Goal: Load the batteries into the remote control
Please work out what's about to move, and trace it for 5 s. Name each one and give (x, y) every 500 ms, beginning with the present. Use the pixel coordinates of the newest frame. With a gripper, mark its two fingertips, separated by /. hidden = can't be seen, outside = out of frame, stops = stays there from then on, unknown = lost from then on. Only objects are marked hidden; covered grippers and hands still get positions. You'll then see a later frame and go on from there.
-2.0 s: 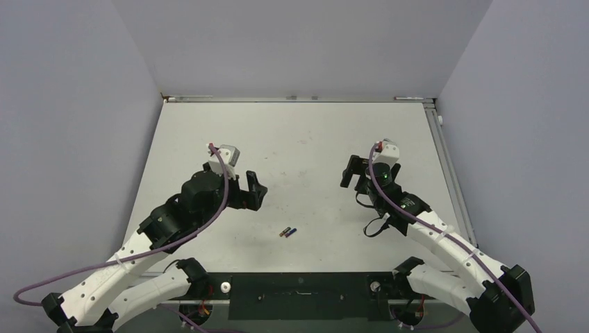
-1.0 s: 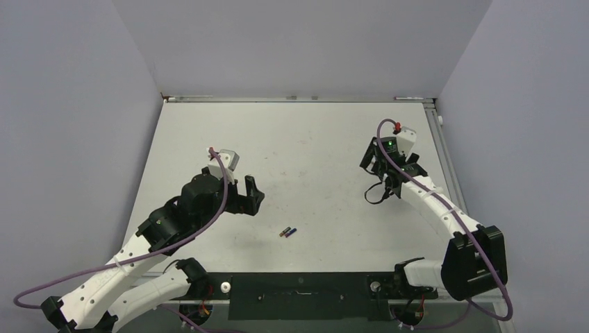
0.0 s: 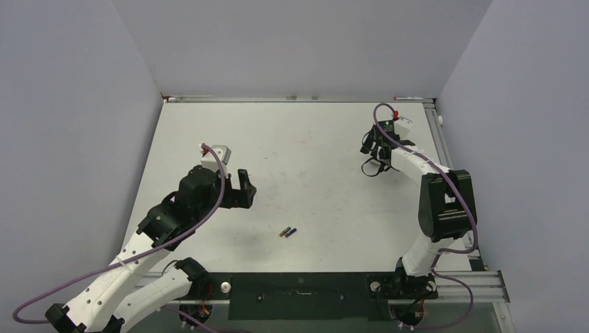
white and beige remote control: hidden hidden hidden hidden hidden hidden hidden hidden hidden (307, 181) (294, 197)
robot's left gripper: (226, 184)/(255, 188) (226, 184)/(254, 188) (225, 184)/(254, 187) (225, 184)/(254, 187) (225, 184)/(254, 187) (225, 184)/(254, 187) (226, 184)/(255, 188) (227, 185)/(255, 189) (228, 186)/(256, 190) (236, 188)/(263, 192) (251, 201)/(268, 198)
robot's right gripper: (370, 151)/(394, 163) (370, 152)/(394, 163) (369, 156)/(392, 167) (371, 154)/(392, 165) (371, 156)/(386, 164) (372, 156)/(384, 163) (363, 160)/(376, 165) (346, 162)/(361, 164) (322, 174)/(336, 169) (312, 193)/(323, 182) (304, 208)/(311, 192)

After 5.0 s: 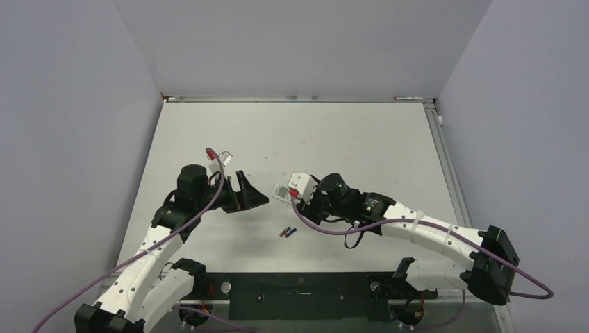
white and beige remote control: (293, 198) (284, 216) (280, 223) (280, 223) (279, 222) (279, 220) (277, 216) (274, 214) (272, 216) (274, 215) (279, 212)
robot's left gripper: (252, 201)/(269, 199) (264, 210)/(273, 206) (267, 214)/(271, 212) (269, 216)/(270, 215) (269, 216)/(270, 215) (269, 217)/(270, 216) (264, 214)/(265, 211) (263, 214)/(263, 211) (262, 215)/(262, 212) stops
robot's right gripper: (303, 210)/(309, 194) (295, 226)/(298, 208) (293, 232)/(296, 213) (293, 231)/(295, 213) (293, 231)/(296, 213) (295, 233)/(301, 200) (294, 240)/(296, 208) (293, 234)/(293, 209) (287, 223)/(287, 207) (286, 218)/(285, 213) (289, 217)/(289, 211)

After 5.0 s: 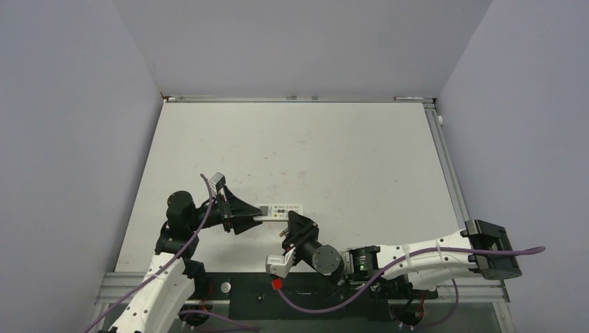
white and beige remote control: (278, 212) (288, 202) (296, 189) (303, 180) (303, 189) (295, 210) (284, 223) (280, 226) stops
beige battery cover: hidden hidden hidden hidden (312, 197) (307, 218) (296, 232) (293, 236) stops
robot's left gripper: (262, 219)/(261, 211) (261, 220)/(261, 208) (259, 216)/(261, 208) (255, 211)/(261, 208) (258, 213)/(267, 215) (264, 217)/(273, 221) (269, 219)/(276, 225) (270, 224)/(272, 231) (271, 226)/(272, 232) stops
robot's right gripper: (288, 217)/(288, 212) (297, 211)/(299, 205) (307, 192)/(311, 185) (310, 190)/(315, 184) (311, 194)/(315, 189) (306, 217)/(307, 214) (293, 228)/(292, 226) (291, 230)/(291, 228) (290, 234)/(290, 232) stops

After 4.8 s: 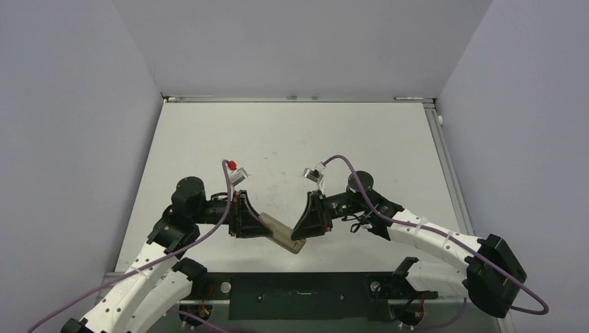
white and beige remote control: (282, 233) (280, 227) (277, 221) (273, 216) (270, 214) (271, 216) (274, 219) (276, 220) stops
beige battery cover: (294, 242) (292, 234) (290, 226) (287, 219) (283, 216) (284, 218) (287, 221) (288, 222) stops
robot's left gripper: (273, 228)/(273, 231) (273, 225)/(273, 228) (270, 219)/(272, 221) (267, 215)/(269, 216) (263, 214)/(266, 214) (264, 217)/(266, 216) (268, 220)/(270, 219) (270, 220)/(273, 219) stops
robot's right gripper: (292, 237)/(291, 234) (295, 232)/(296, 225) (306, 209)/(315, 202) (307, 213)/(317, 206) (295, 216)/(304, 211) (285, 217)/(296, 214) (286, 214)/(298, 212) (284, 220)/(297, 220) stops

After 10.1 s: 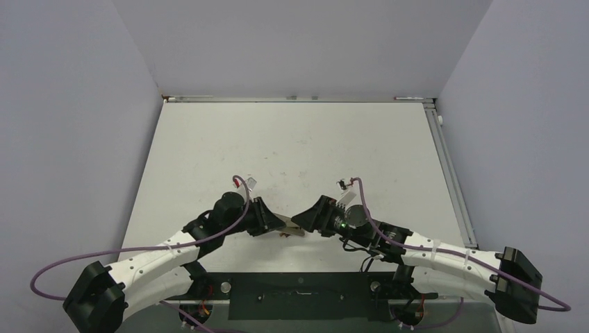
white and beige remote control: (285, 224) (293, 218) (297, 211) (295, 210) (290, 206) (286, 201) (293, 208) (294, 210) (293, 213) (289, 215) (288, 215)
beige battery cover: (295, 224) (303, 216) (312, 214) hidden hidden hidden hidden hidden hidden hidden hidden
robot's left gripper: (281, 225)/(285, 223) (289, 218)/(293, 216) (293, 211)/(297, 210) (291, 210)/(295, 209) (288, 209)/(292, 208) (281, 201)/(284, 200) (287, 208)/(290, 206) (288, 210)/(291, 207) (285, 213)/(292, 207) (274, 218)/(286, 212) (266, 220)/(279, 214)
robot's right gripper: (292, 218)/(305, 221) (302, 211)/(313, 215) (308, 212)/(319, 216) (310, 216)/(323, 220) (314, 219)/(328, 222) (316, 220)/(331, 222) (316, 221)/(332, 223) (316, 221)/(333, 223) (317, 221)/(333, 223) (318, 222)/(334, 224) (316, 227)/(334, 227)

